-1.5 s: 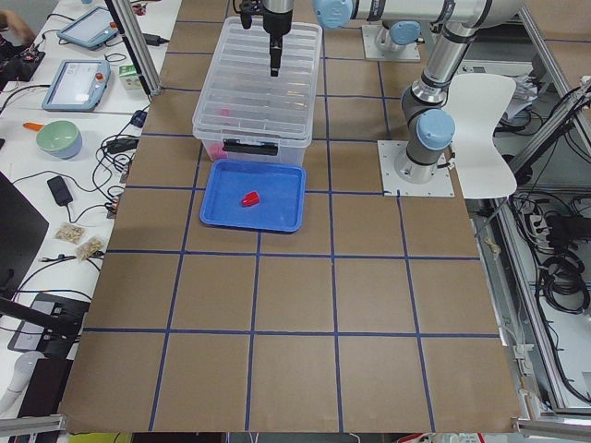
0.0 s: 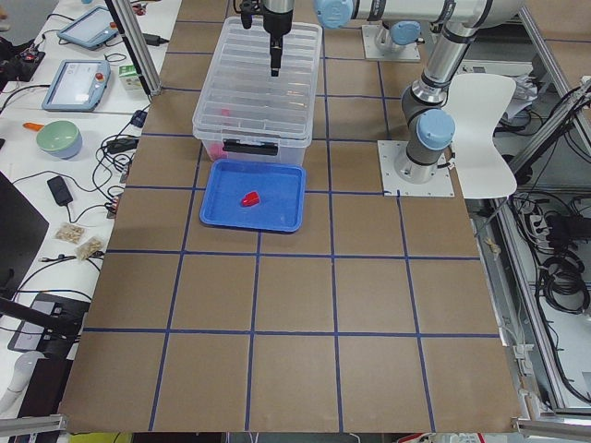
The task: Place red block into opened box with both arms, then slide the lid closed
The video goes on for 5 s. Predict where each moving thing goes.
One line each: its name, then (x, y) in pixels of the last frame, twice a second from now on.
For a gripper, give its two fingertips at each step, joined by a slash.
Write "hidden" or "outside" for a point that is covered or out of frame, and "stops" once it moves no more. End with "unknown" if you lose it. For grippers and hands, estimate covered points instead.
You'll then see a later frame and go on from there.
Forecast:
clear plastic box lid: (261, 77) (261, 77) (261, 77) (261, 77) (261, 77) (262, 73) (262, 69) (263, 65) (264, 58) (266, 50) (267, 44)
robot's left gripper: (275, 77)/(275, 58) (275, 77)/(275, 58) (275, 77)/(275, 58) (275, 77)/(275, 58) (275, 77)/(276, 58) (275, 77)/(276, 58) (275, 77)/(275, 58) (275, 79)/(275, 60) (269, 93)/(267, 73) (264, 136)/(260, 114) (250, 183)/(244, 160)
robot's right gripper: outside (283, 6)/outside (278, 17)/(279, 6) (276, 24)/(278, 13) (276, 27)/(277, 16) (275, 28)/(277, 17) (275, 26)/(276, 14) (273, 19)/(273, 8) (273, 15)/(272, 4) (273, 10)/outside (274, 7)/outside

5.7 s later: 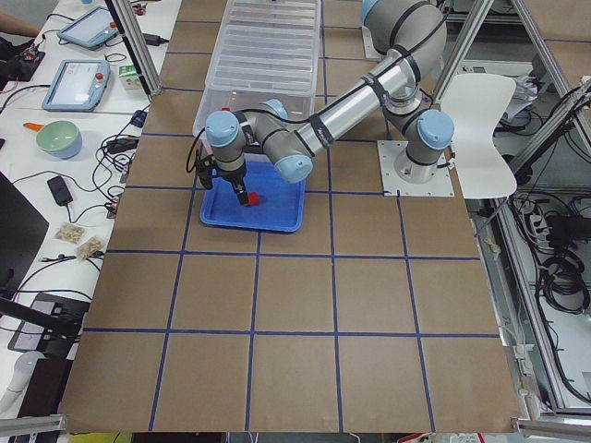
red block: (250, 198) (250, 198) (250, 198) (250, 198) (250, 198) (251, 177) (255, 141) (259, 109) (264, 119) (269, 129) hidden
robot's left gripper: (244, 203)/(235, 181) (247, 209)/(236, 188) (251, 209)/(238, 189) (258, 210)/(245, 191) (256, 209)/(247, 197) (250, 197)/(245, 190) (244, 140)/(241, 133) (258, 116)/(257, 110) (267, 128)/(266, 121) (269, 137)/(269, 130) (273, 144)/(273, 137)
robot's right gripper: (275, 2)/outside (275, 1)/outside outside outside outside outside stops

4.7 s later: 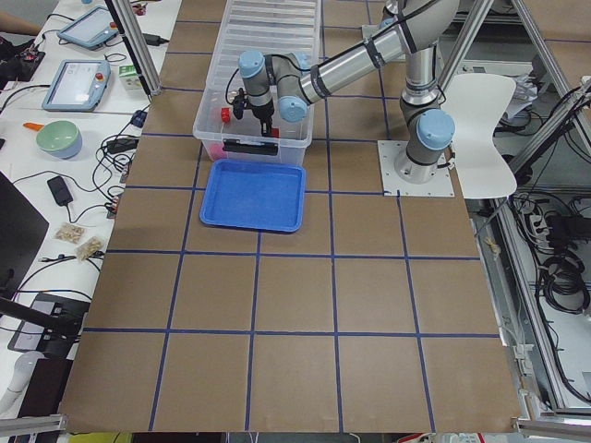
clear plastic box lid: (267, 42) (267, 42) (267, 42) (267, 42) (267, 42) (267, 42) (267, 42) (267, 42) (267, 42) (266, 48) (265, 54)
robot's left gripper: (271, 141)/(271, 134) (274, 146)/(274, 139) (276, 149)/(276, 142) (271, 147)/(272, 131) (266, 124)/(267, 106) (267, 86)/(269, 68) (272, 74)/(274, 56) stops
robot's right gripper: outside outside outside outside outside outside outside outside outside (283, 0)/outside (280, 8)/outside

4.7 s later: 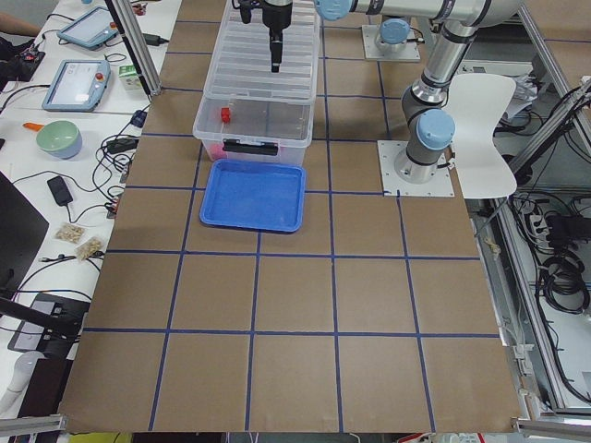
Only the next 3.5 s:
clear plastic box lid: (266, 50) (264, 58) (263, 66) (262, 71) stops
robot's right gripper: (282, 3)/outside (279, 12)/outside (278, 19)/(280, 6) (278, 21)/(280, 9) (279, 23)/(280, 11) (275, 16)/(277, 4) outside outside

